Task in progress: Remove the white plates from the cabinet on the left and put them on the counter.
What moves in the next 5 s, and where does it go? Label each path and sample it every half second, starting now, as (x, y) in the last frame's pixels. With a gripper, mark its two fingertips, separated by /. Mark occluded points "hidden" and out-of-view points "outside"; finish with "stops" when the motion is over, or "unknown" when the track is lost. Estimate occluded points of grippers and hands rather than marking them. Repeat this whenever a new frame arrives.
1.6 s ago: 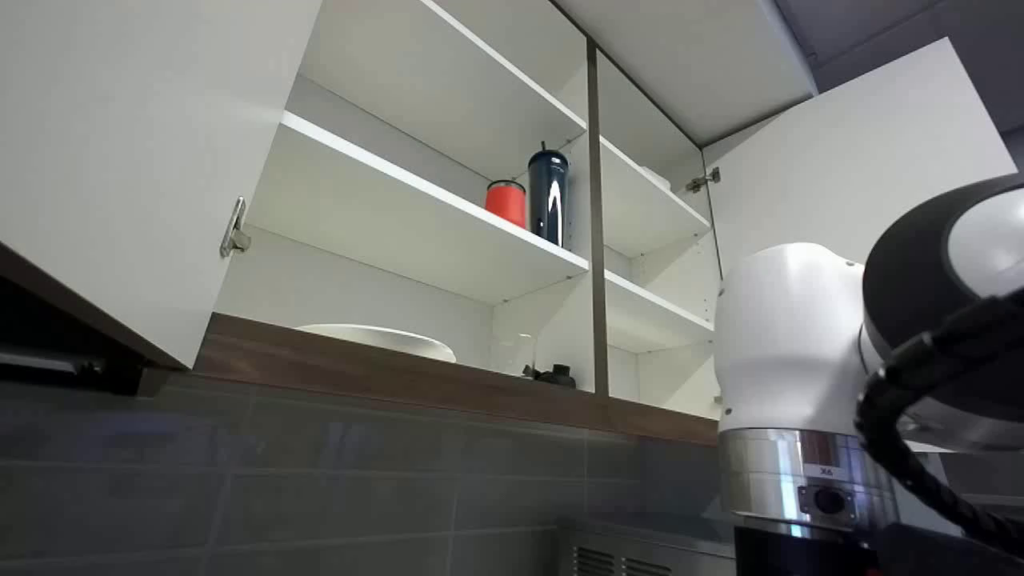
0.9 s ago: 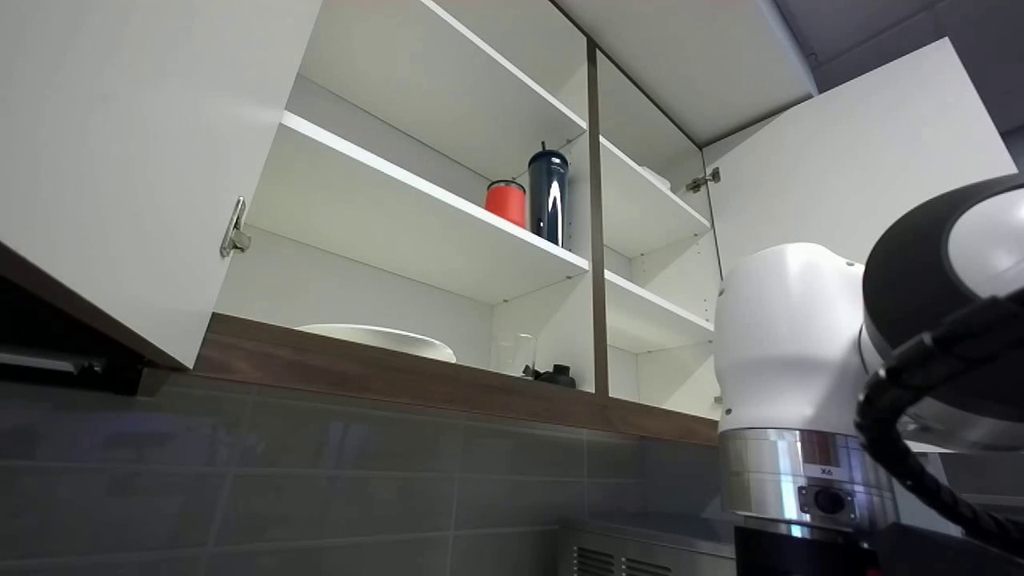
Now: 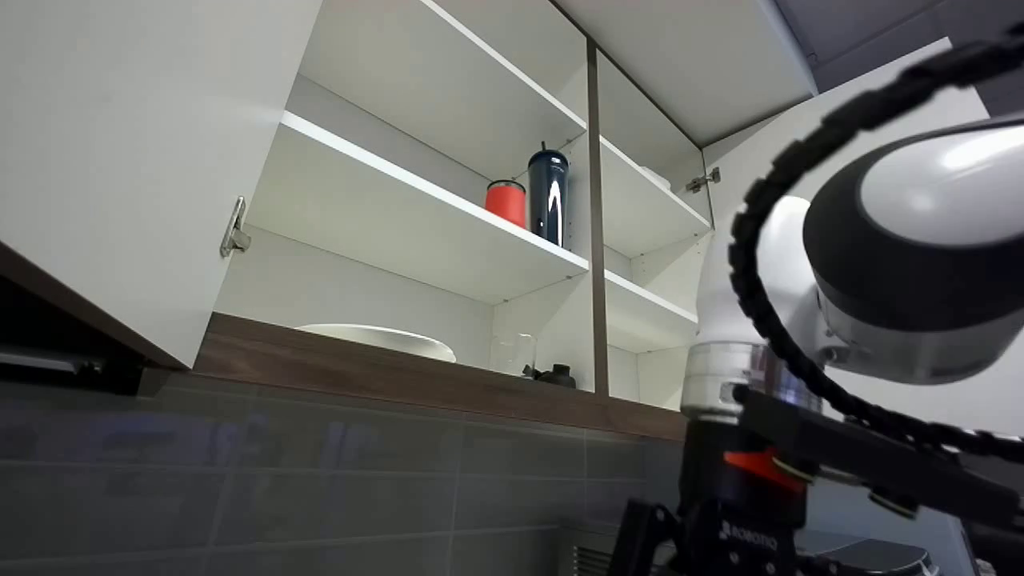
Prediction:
gripper: outside (649, 540)/(552, 479) (633, 538)/(540, 474) (518, 428)/(471, 359) (448, 343)/(424, 274) (450, 338)/(429, 270) (456, 342)/(437, 277) (458, 350)/(439, 286) (448, 353)/(433, 290) (433, 340)/(425, 300) (445, 354)/(431, 293)

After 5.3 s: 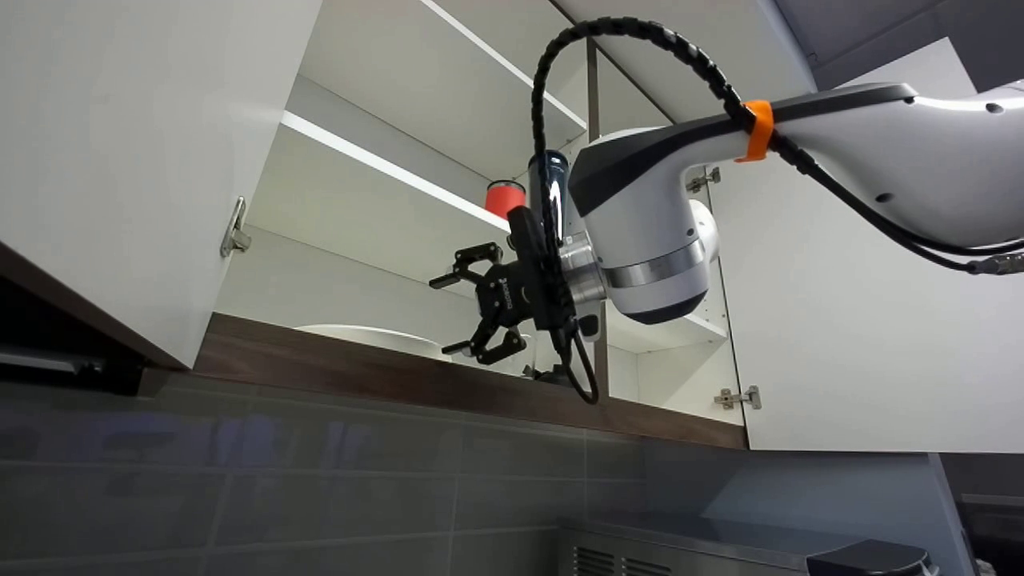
white plate: (374, 347) (374, 347) (368, 340) (366, 341) (394, 306) (438, 292) (478, 295) (521, 345) (552, 403) (558, 421) (585, 494)
gripper: (443, 350)/(430, 288) (434, 356)/(423, 295) (423, 341)/(418, 306) (427, 338)/(426, 334) (445, 319)/(444, 317) (496, 300)/(496, 298) (548, 315)/(547, 313) (602, 341)/(600, 339) (647, 409)/(644, 406) (647, 411)/(644, 408) (670, 475)/(667, 473)

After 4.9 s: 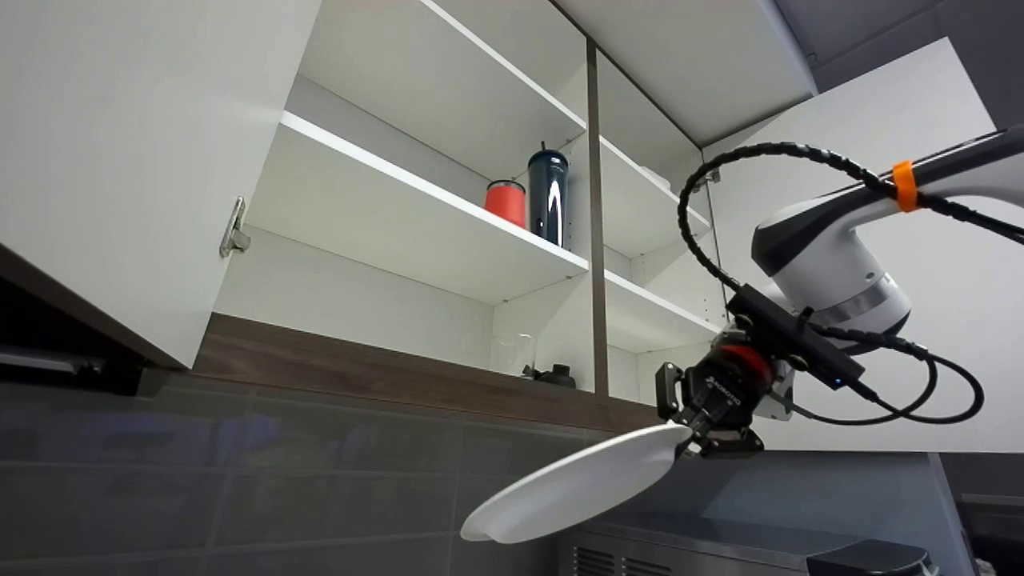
white plate: (576, 483) (641, 567) hidden hidden hidden hidden hidden hidden hidden hidden hidden
gripper: (665, 466)/(662, 463) (700, 546)/(697, 542) (699, 545)/(697, 542) outside outside outside outside outside outside outside outside

